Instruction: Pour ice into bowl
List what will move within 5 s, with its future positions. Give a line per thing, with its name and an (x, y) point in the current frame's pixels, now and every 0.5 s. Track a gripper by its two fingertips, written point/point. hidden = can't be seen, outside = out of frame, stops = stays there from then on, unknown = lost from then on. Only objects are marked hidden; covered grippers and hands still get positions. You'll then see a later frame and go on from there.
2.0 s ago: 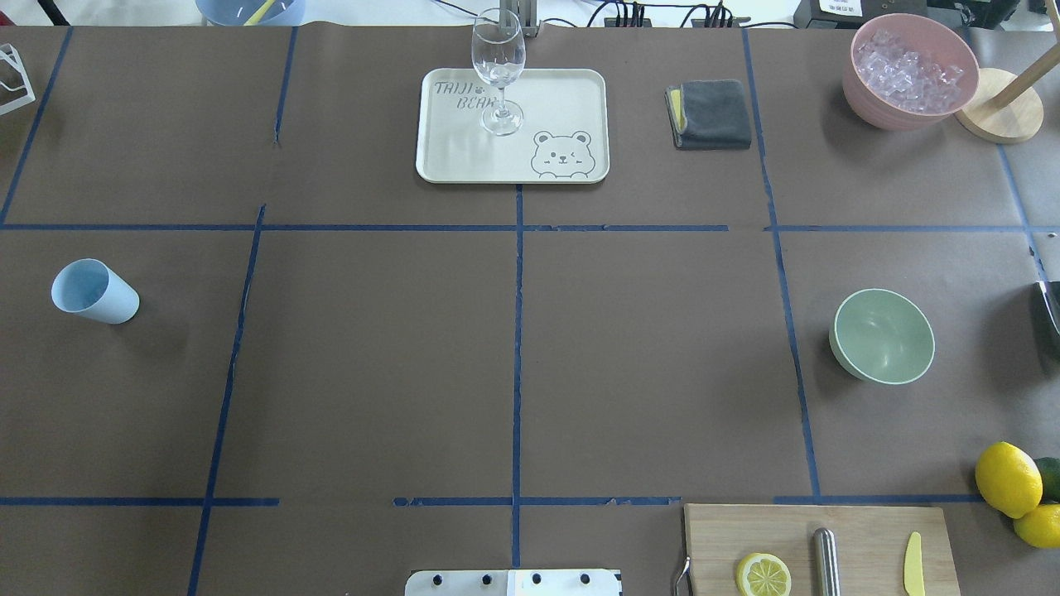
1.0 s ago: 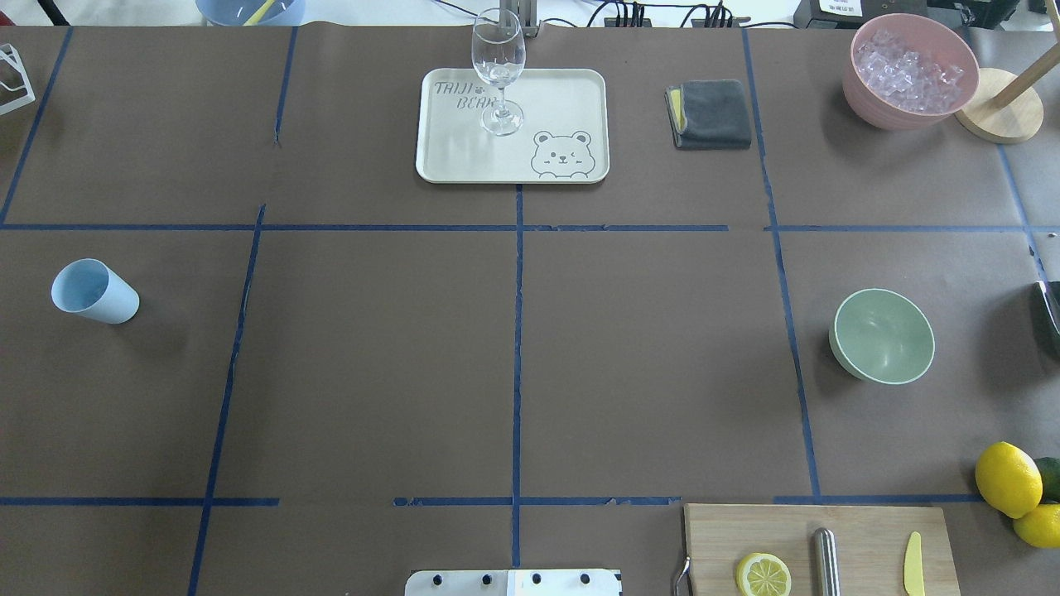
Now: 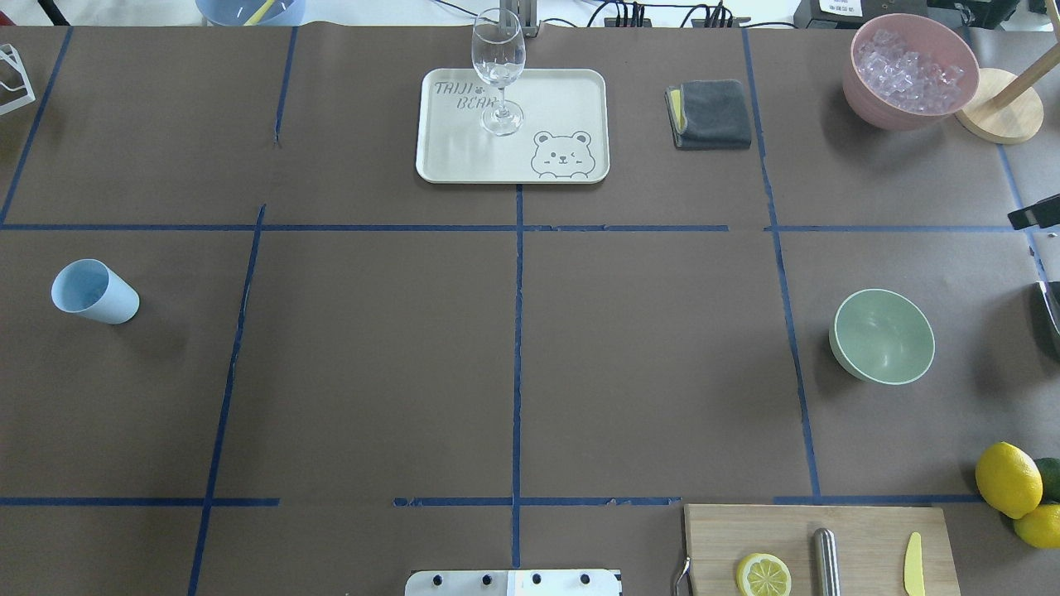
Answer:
green bowl: (881, 336) (881, 336) (881, 336) (881, 336) (835, 314) (663, 270) (495, 287) (431, 304) (373, 320) stops
robot's right gripper: (1014, 222)/outside (903, 269)/(947, 248) (891, 313)/(934, 289) (905, 320)/(914, 314) (863, 296)/(865, 295) (698, 253)/(700, 253) (539, 282)/(541, 282) (430, 309)/(433, 309) (414, 313)/(422, 313) (480, 226)/(536, 222) (749, 152)/(809, 129)

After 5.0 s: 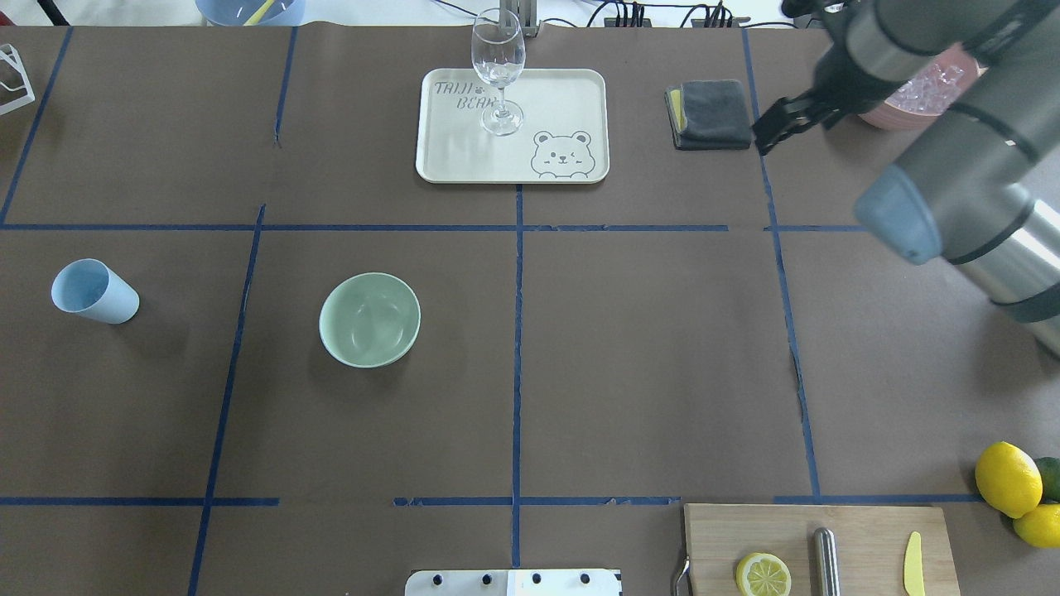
robot's left gripper: outside outside outside outside outside outside/(61, 276) (24, 302)/(90, 307) (57, 307)/(121, 312) (70, 297)/(133, 300) (53, 283)/(118, 284) (70, 277)/(133, 277)
robot's right gripper: (771, 149)/(830, 124) (1024, 157)/outside outside outside outside outside stops

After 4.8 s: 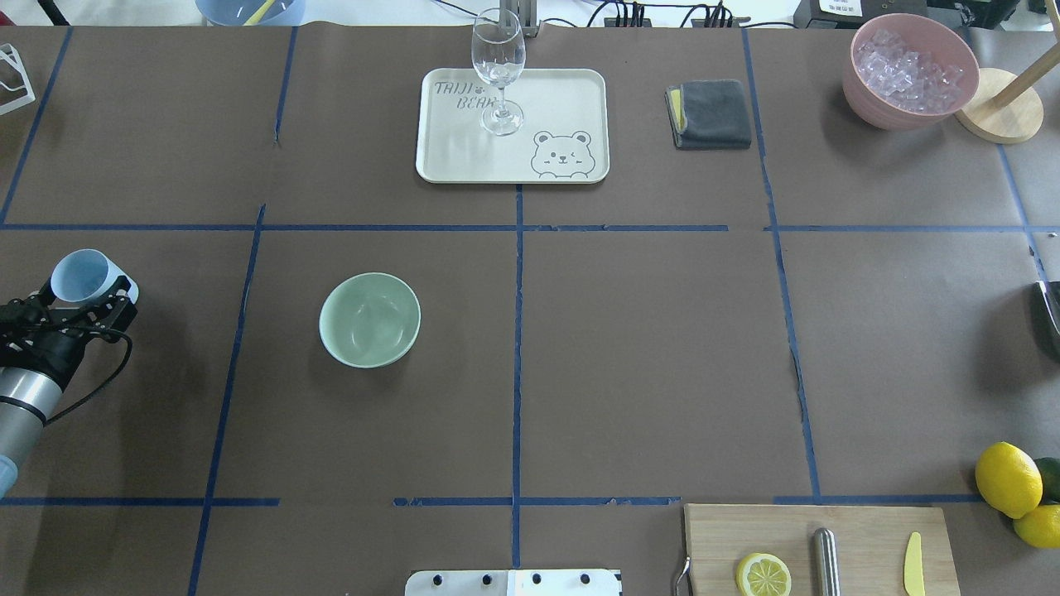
light blue cup: (93, 281) (93, 280) (96, 277) (110, 266) (133, 225) (183, 207) (231, 213) (272, 234) (295, 247) (300, 254) (301, 266)
small batch of clear ice cubes: hidden hidden hidden hidden (136, 233) (182, 218) (228, 220) (266, 240) (290, 254) (296, 258) hidden
robot's left gripper: (62, 279)/(125, 279) (77, 276)/(139, 276) (88, 274)/(141, 274) (113, 260)/(158, 264) (127, 216)/(175, 237) (171, 192)/(216, 222) (212, 193)/(254, 226) (258, 208)/(290, 244) (276, 214)/(295, 249) (290, 217)/(297, 250) (298, 233)/(297, 262)

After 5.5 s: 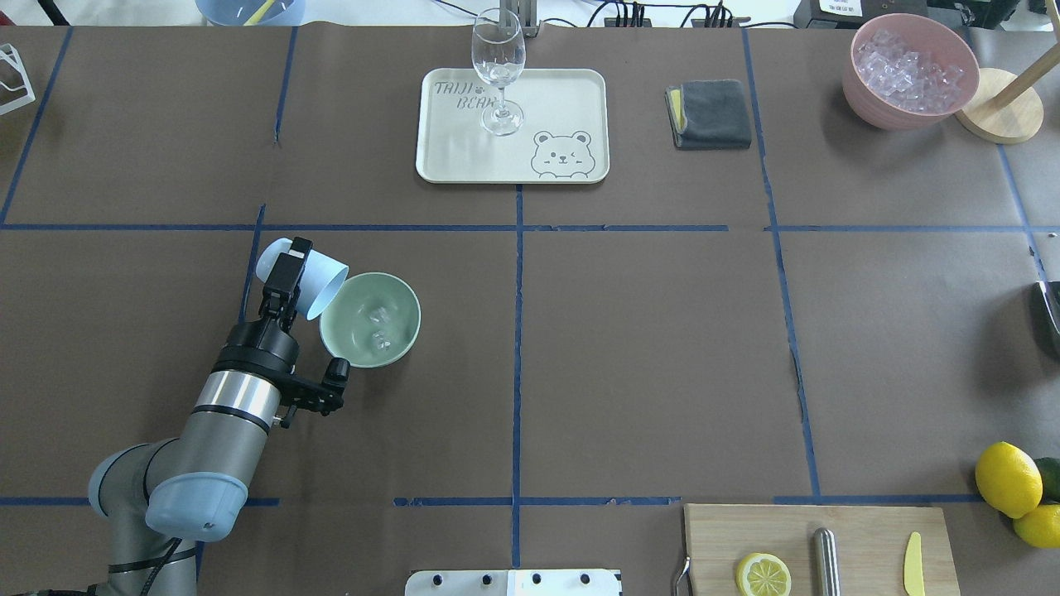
light blue cup: (303, 278) (307, 283) (307, 284) (308, 284) (308, 291) (308, 316) (299, 327) (271, 323) (226, 314) (167, 296) (112, 278)
robot's left gripper: (303, 244)/(298, 271) (307, 251)/(300, 276) (313, 256)/(302, 280) (313, 251)/(308, 276) (292, 255)/(317, 285) (297, 292)/(346, 322) (302, 308)/(350, 328) (258, 311)/(304, 327) (225, 305)/(266, 320) (179, 290)/(216, 305) (113, 269)/(157, 275)

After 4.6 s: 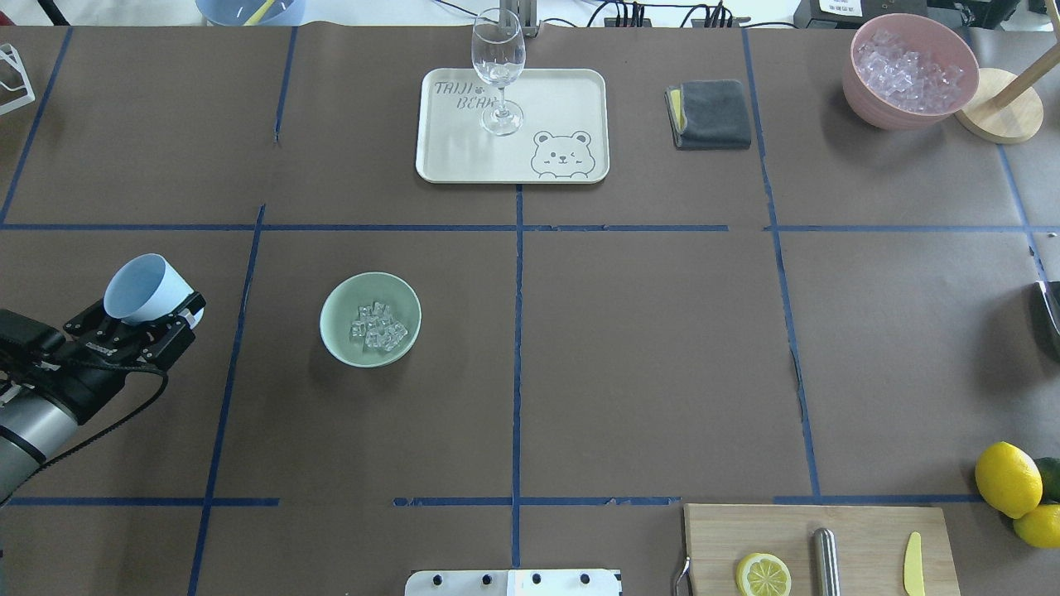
light blue cup: (152, 291) (101, 274) (80, 275) (75, 280) (83, 285) (90, 293) (94, 298) stops
robot's left gripper: (162, 284)/(200, 297) (101, 269)/(146, 274) (75, 272)/(121, 274) (71, 276)/(117, 278) (90, 286)/(134, 287) (94, 291)/(138, 292) (80, 293)/(141, 295) (76, 285)/(138, 295) (39, 236)/(105, 255) outside/(14, 199) outside

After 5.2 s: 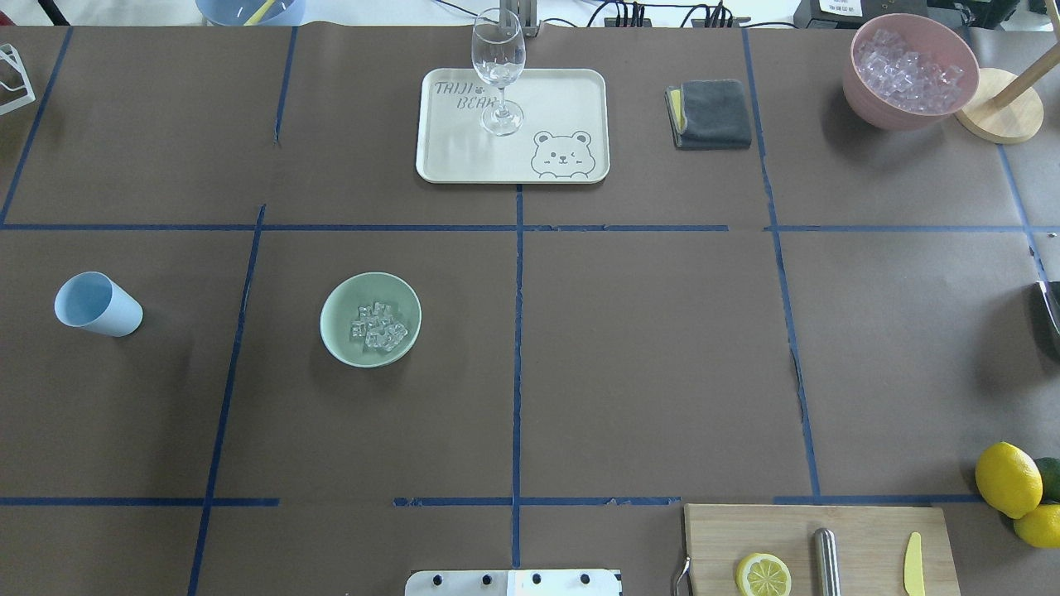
green bowl: (369, 320) (369, 320) (369, 320) (369, 320) (369, 320) (369, 320) (369, 320) (360, 324) (345, 313) (440, 254) (594, 179)
small batch of clear ice cubes: (378, 326) (378, 326) (378, 326) (378, 326) (378, 326) (378, 326) (378, 326) (367, 334) (351, 327) (442, 269) (590, 194)
robot's right gripper: (1014, 180)/outside (856, 187)/(899, 162) (649, 209)/(706, 192) (493, 291)/(563, 272) (385, 316)/(455, 306) (387, 312)/(449, 305) (401, 319)/(437, 315) (408, 325)/(411, 325) (393, 295)/(396, 295) (501, 210)/(504, 210) (694, 150)/(696, 150)

